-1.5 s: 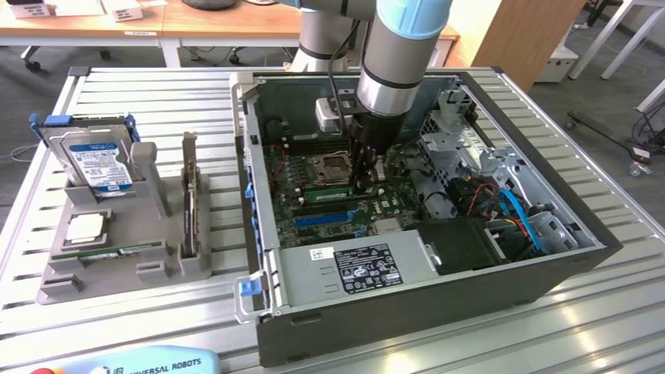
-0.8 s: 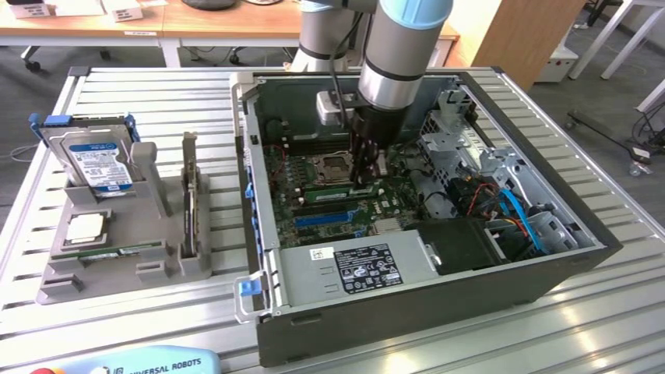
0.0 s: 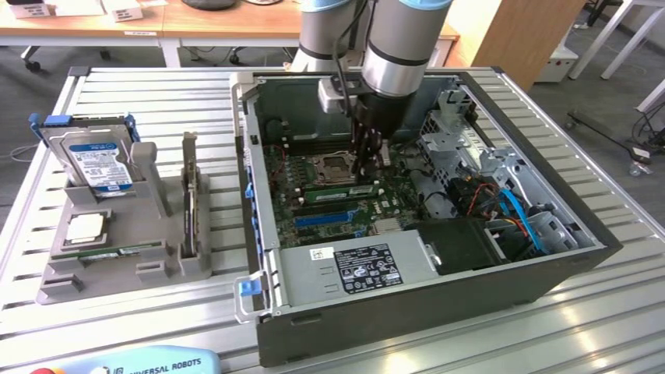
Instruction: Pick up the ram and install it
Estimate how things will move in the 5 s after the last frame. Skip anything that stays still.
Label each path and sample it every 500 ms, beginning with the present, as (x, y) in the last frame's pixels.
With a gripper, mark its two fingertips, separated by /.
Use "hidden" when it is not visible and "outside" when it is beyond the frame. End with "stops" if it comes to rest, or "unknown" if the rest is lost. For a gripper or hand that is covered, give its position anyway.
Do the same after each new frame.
gripper: (358, 173)/(361, 180) (359, 169)/(362, 176) (360, 167)/(363, 174) (360, 167)/(363, 174) (360, 167)/(363, 174) (361, 169)/(362, 171) (361, 170)/(361, 170) (362, 170)/(362, 170) (366, 170)/(366, 170) (375, 169)/(375, 169) (379, 168)/(379, 169)

